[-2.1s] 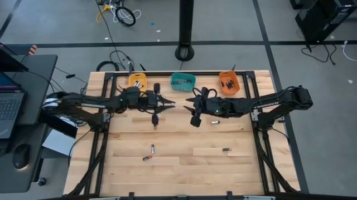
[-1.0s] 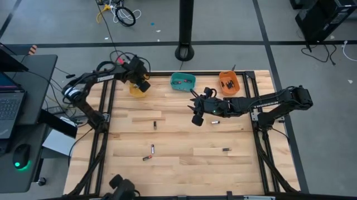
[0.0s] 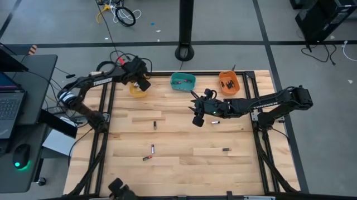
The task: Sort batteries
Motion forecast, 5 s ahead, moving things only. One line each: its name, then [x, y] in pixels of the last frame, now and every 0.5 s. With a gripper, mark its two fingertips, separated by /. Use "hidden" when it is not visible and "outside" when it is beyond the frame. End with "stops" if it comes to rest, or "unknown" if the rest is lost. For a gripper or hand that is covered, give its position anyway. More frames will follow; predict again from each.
black and copper battery: [155, 125] [155, 125] [155, 125] [155, 125] [155, 125] [155, 125] [159, 124] [175, 125] [172, 123] [167, 123] [167, 124]
robot's left gripper: [140, 75]/[143, 79] [149, 101]/[150, 103] [153, 122]/[153, 124] [155, 130]/[156, 133] [153, 130]/[156, 135] [153, 123]/[159, 128] [156, 123]/[158, 126] [169, 125]/[169, 125] [170, 122]/[170, 122] [167, 123]/[167, 123] [168, 124]/[168, 125]
robot's right gripper: [189, 107]/[191, 102] [190, 109]/[192, 103] [189, 115]/[192, 109] [199, 123]/[201, 118] [199, 128]/[202, 122] [199, 128]/[201, 122] [199, 128]/[201, 122] [199, 129]/[201, 123] [192, 126]/[196, 122] [196, 123]/[200, 121] [206, 126]/[207, 120]

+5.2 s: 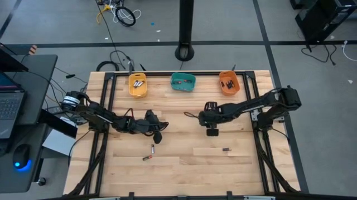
black and copper battery: [167, 124] hidden hidden hidden hidden hidden [225, 84] stops
robot's left gripper: [168, 124]/[168, 125] [168, 124]/[168, 125] [167, 118]/[168, 118] [167, 111]/[167, 112] stops
robot's right gripper: [207, 123]/[207, 117] [206, 119]/[206, 115] [204, 116]/[204, 115] [213, 86]/[214, 85] [224, 83]/[225, 82] [227, 83]/[231, 81] [220, 104]/[221, 100] [220, 119]/[221, 114] [219, 120]/[220, 115] stops

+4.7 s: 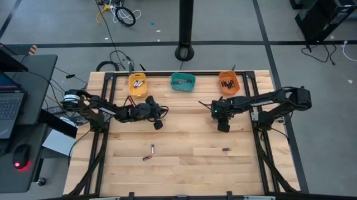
robot's left gripper: [167, 110]/[168, 110] [168, 110]/[168, 111] [170, 108]/[170, 109] [166, 108]/[166, 109] [177, 109]/[177, 115] [182, 108]/[181, 116] [183, 109]/[182, 116] [184, 110]/[183, 117] [187, 112]/[186, 118] [184, 112]/[183, 117] [184, 114]/[184, 118]
robot's right gripper: [219, 122]/[220, 117] [216, 121]/[216, 118] [213, 123]/[213, 121] [185, 112]/[185, 110] [182, 114]/[182, 112] stops

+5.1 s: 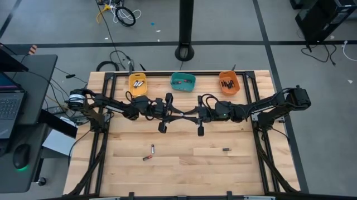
silver battery: [182, 114] [182, 113] [179, 108] hidden hidden hidden hidden hidden [143, 89] stops
robot's left gripper: [184, 114]/[184, 118] [184, 114]/[184, 116] [182, 108]/[182, 110] [155, 90]/[156, 92] [140, 82]/[141, 83] [140, 83]/[141, 85] [138, 79]/[140, 81] [144, 101]/[144, 102] [143, 146]/[143, 146] [147, 161]/[148, 163] [146, 155]/[148, 162]
robot's right gripper: [182, 116]/[182, 113] [182, 116]/[182, 113] [183, 112]/[184, 106] [192, 110]/[193, 104] [192, 112]/[194, 106] [193, 112]/[194, 107] [193, 112]/[194, 107] [193, 113]/[195, 108] [196, 118]/[196, 118] [197, 122]/[197, 122] [197, 122]/[197, 122]

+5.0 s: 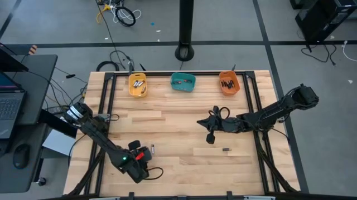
robot's left gripper: [146, 155]/[148, 162] [147, 156]/[149, 161] [149, 157]/[149, 159] [172, 120]/[173, 122] [176, 82]/[177, 83] [180, 82]/[180, 84] [178, 81]/[178, 82] [177, 82]/[177, 84] [176, 81]/[176, 82] [176, 82]/[176, 84] [174, 79]/[174, 82]
robot's right gripper: [197, 122]/[197, 122] [197, 122]/[197, 122] [197, 122]/[197, 122] [197, 122]/[197, 122] [197, 118]/[197, 117] [196, 110]/[196, 110] stops

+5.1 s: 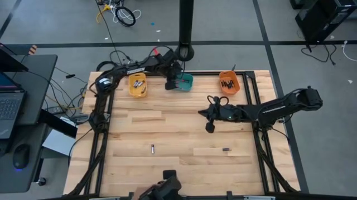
robot's left gripper: [175, 78]/[175, 79] [177, 84]/[177, 84] [170, 98]/[170, 98] [170, 102]/[170, 102] [170, 103]/[170, 103] [167, 105]/[167, 105] [166, 108]/[166, 108] [166, 108]/[166, 108] [167, 120]/[167, 120] [152, 140]/[152, 141] [156, 147]/[153, 150]
robot's right gripper: [198, 112]/[198, 111] [211, 133]/[212, 132] [226, 151]/[226, 147] [227, 153]/[227, 149] [227, 152]/[227, 150] [215, 122]/[215, 120] [222, 87]/[223, 85] [224, 87]/[226, 86] [225, 82]/[229, 79] [215, 93]/[215, 93] [213, 98]/[213, 97]

